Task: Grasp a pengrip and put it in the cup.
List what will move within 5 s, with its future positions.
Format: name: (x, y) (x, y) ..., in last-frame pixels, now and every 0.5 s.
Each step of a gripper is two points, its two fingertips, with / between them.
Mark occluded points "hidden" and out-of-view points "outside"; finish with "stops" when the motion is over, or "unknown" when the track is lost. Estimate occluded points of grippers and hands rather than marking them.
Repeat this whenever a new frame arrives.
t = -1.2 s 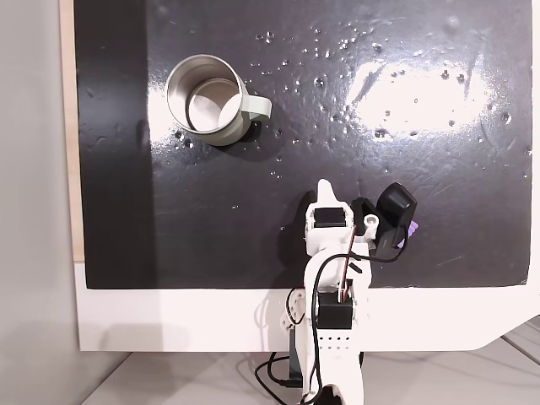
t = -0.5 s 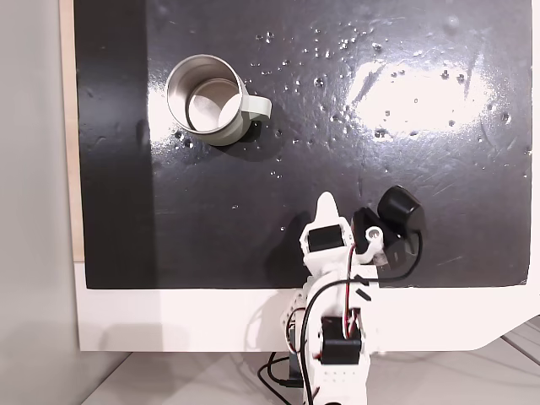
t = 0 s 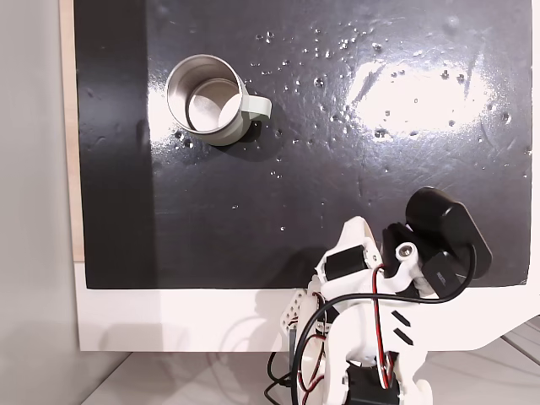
gripper: (364, 219)/(364, 219) (398, 229)/(396, 227) (422, 249)/(402, 237) (430, 242)/(401, 229) (419, 249)/(391, 237) (417, 246)/(390, 235) (414, 245)/(391, 236) (416, 243)/(409, 240) (413, 233)/(411, 232) (396, 180)/(395, 178) (336, 122)/(335, 121)

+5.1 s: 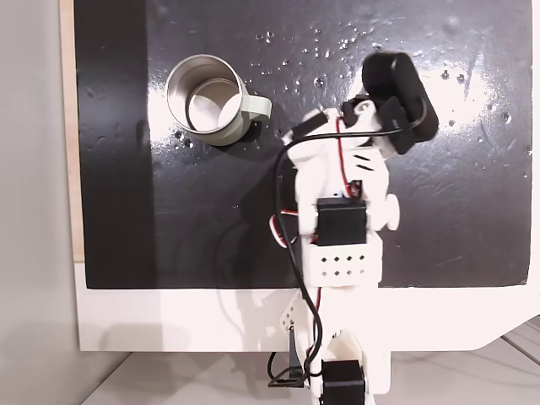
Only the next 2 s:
purple pen grip: hidden (238, 89) (218, 88) (198, 88) hidden
gripper: (317, 117)/(317, 116) (246, 98)/(245, 96) (210, 84)/(209, 83) (195, 86)/(187, 64) (195, 88)/(183, 57)

